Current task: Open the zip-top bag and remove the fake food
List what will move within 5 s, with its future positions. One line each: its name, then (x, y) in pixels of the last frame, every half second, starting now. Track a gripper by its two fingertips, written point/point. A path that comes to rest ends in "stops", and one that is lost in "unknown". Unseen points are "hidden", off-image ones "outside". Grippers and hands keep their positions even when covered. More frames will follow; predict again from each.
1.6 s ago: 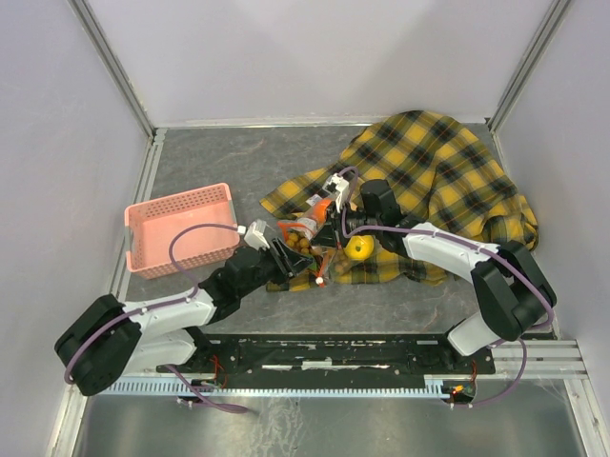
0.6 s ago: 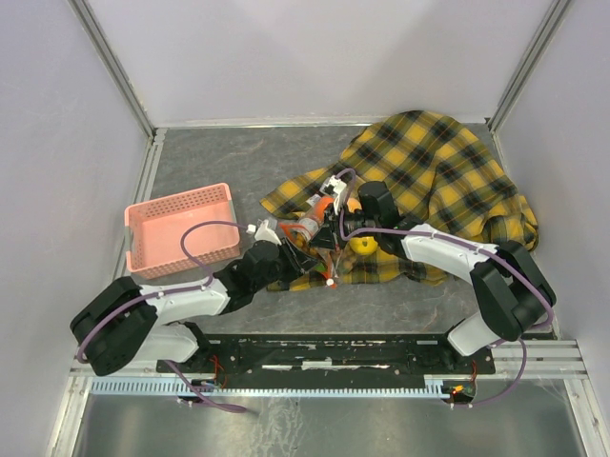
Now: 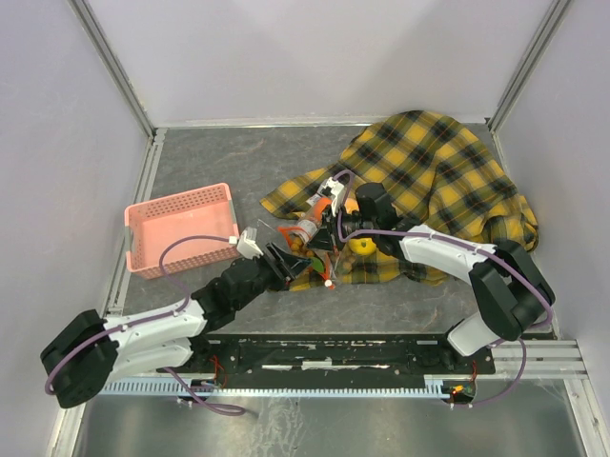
clear zip-top bag with orange zipper: (328, 235) (328, 235) (328, 235) (326, 232) (324, 227) (319, 219) (316, 212) stops
yellow-brown longan bunch with leaves: (313, 250) (313, 250) (313, 249) (316, 244) (318, 237) (318, 228) (316, 221) stops
orange fake fruit: (323, 208) (323, 208) (323, 208) (319, 207) (311, 204) (301, 199) (298, 194) stops
fake peach: (348, 211) (348, 211) (348, 211) (343, 208) (333, 202) (322, 195) stops
yellow fake fruit: (362, 242) (362, 241) (362, 241) (361, 234) (357, 222) (352, 209) (347, 205) (345, 206) stops
robot's left gripper: (301, 267)/(311, 259) (307, 273)/(316, 266) (314, 266)/(322, 259) (321, 263)/(330, 255) (326, 254)/(328, 251) (326, 250)/(328, 248) (326, 239)/(326, 239) stops
robot's right gripper: (306, 245)/(306, 245) (306, 246)/(306, 246) (305, 245)/(305, 245) (302, 246)/(302, 246) (302, 244)/(302, 244) (303, 245)/(303, 245) (316, 241)/(320, 237) (324, 253)/(333, 245) (334, 244)/(336, 242) (329, 247)/(334, 243) (325, 248)/(330, 243)

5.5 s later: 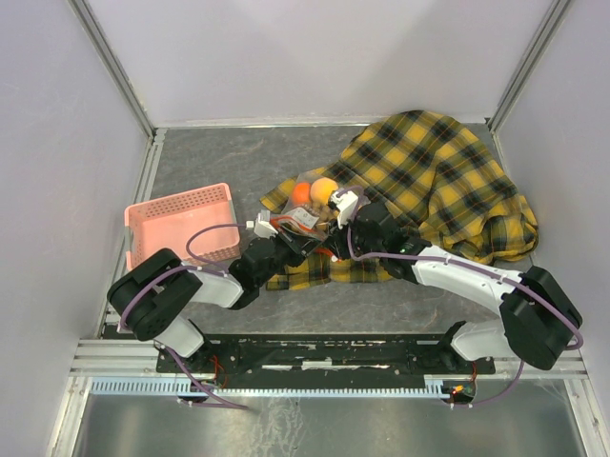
yellow-brown longan bunch with leaves: (315, 223) (313, 224) (312, 227) (311, 228) (311, 229) (312, 230) (314, 232) (315, 234) (314, 237) (313, 240) (312, 241)
robot's left gripper: (323, 239)/(323, 239) (314, 240)/(314, 240) (309, 239)/(309, 239) (312, 241)/(312, 241) (312, 239)/(312, 239) (311, 240)/(311, 240) (308, 243)/(308, 243) (315, 244)/(315, 244) (311, 246)/(311, 246) (310, 257)/(312, 255) (292, 262)/(302, 252)
robot's right gripper: (323, 242)/(325, 241) (331, 240)/(331, 240) (326, 252)/(326, 252) (323, 257)/(323, 257) (325, 257)/(325, 257) (320, 262)/(320, 262) (327, 259)/(327, 259) (334, 257)/(334, 257) (336, 249)/(336, 249) stops

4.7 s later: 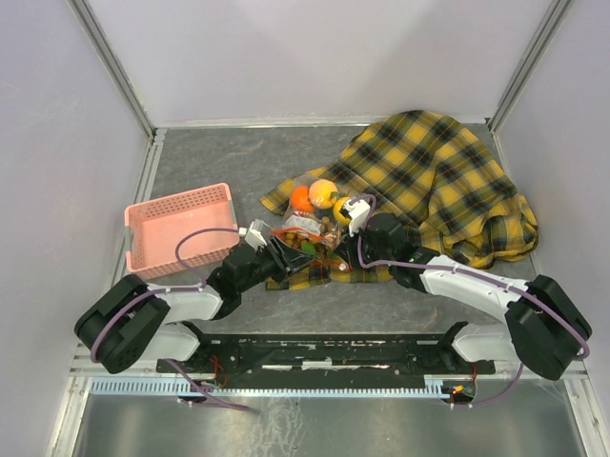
yellow-brown longan bunch with leaves: (313, 241) (311, 242) (311, 240) (312, 240) (311, 242) (307, 250) (307, 254) (317, 262) (324, 263) (332, 261) (332, 254)
orange fake fruit: (301, 199) (301, 199) (301, 199) (301, 199) (301, 199) (298, 205) (297, 206) (296, 211) stops
robot's left gripper: (308, 262)/(314, 256) (288, 268)/(299, 257) (309, 266)/(318, 256) (323, 259)/(326, 255) (322, 259)/(322, 259) (314, 266)/(314, 266) (305, 268)/(305, 268) (314, 281)/(314, 281) (318, 286)/(318, 286) (321, 281)/(321, 281) (314, 273)/(314, 273)
robot's right gripper: (334, 250)/(334, 250) (333, 250)/(333, 250) (332, 250)/(332, 250) (332, 250)/(332, 250) (337, 246)/(337, 246) (342, 241)/(342, 241) (344, 240)/(344, 240) (345, 239)/(345, 239) (344, 234)/(344, 234) (348, 231)/(348, 231) (350, 230)/(350, 230)

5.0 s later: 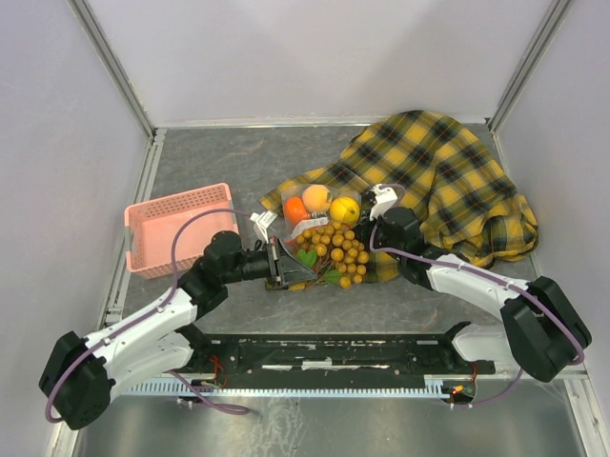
yellow-brown longan bunch with leaves: (333, 254) (321, 238) (313, 239) (306, 240) (289, 236) (261, 225) (224, 212) (209, 218) (208, 228) (200, 237) (198, 237)
robot's left gripper: (316, 275)/(316, 275) (305, 261)/(305, 261) (298, 247)/(298, 247) (283, 227)/(283, 227) (267, 221)/(267, 221) (246, 205)/(246, 205) (215, 185)/(215, 185) (201, 190)/(201, 190) (195, 200)/(195, 200) (166, 228)/(174, 199) (144, 225)/(159, 203)

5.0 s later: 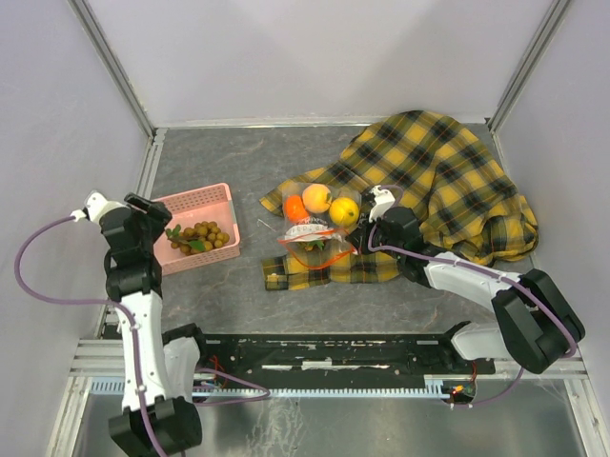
yellow-brown longan bunch with leaves: (198, 237) (199, 237) (194, 233) (189, 229) stops
red berry sprig with green leaves: (313, 239) (312, 239) (310, 238) (308, 237) (302, 234) (300, 232) stops
robot's left gripper: (147, 221)/(160, 204) (194, 236)/(194, 236) (185, 247)/(185, 247) (171, 224)/(182, 208) (231, 219)/(238, 214) (270, 249)/(277, 245) (282, 253)/(290, 248) (282, 245)/(291, 240) (287, 241)/(294, 236) (289, 238)/(295, 235) (295, 238)/(295, 237)
robot's right gripper: (347, 236)/(347, 236) (345, 236)/(345, 236) (345, 235)/(345, 235) (340, 238)/(340, 238) (332, 237)/(332, 237) (327, 237)/(327, 237) (323, 239)/(323, 239) stops

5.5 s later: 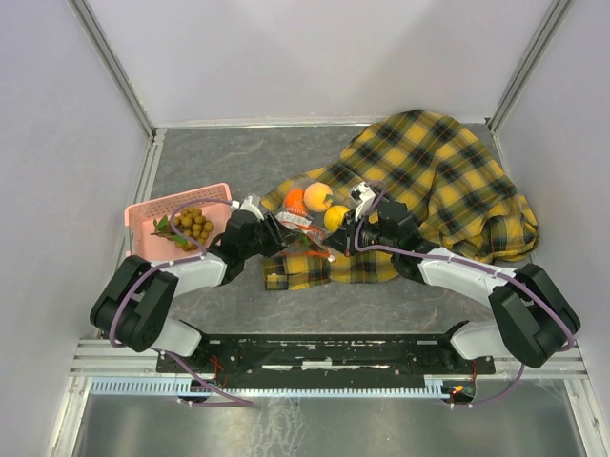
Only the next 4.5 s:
red berry sprig with green leaves: (298, 231) (298, 231) (298, 231) (298, 234) (297, 239) (293, 242) (285, 239) (274, 234) (260, 223) (239, 211)
robot's left gripper: (292, 241)/(300, 237) (296, 244)/(300, 241) (299, 243)/(299, 243) (297, 236)/(297, 236) (292, 247)/(292, 247) (288, 251)/(288, 251) (281, 249)/(281, 249) (271, 244)/(271, 244) (257, 231)/(257, 231) (237, 219)/(237, 219)

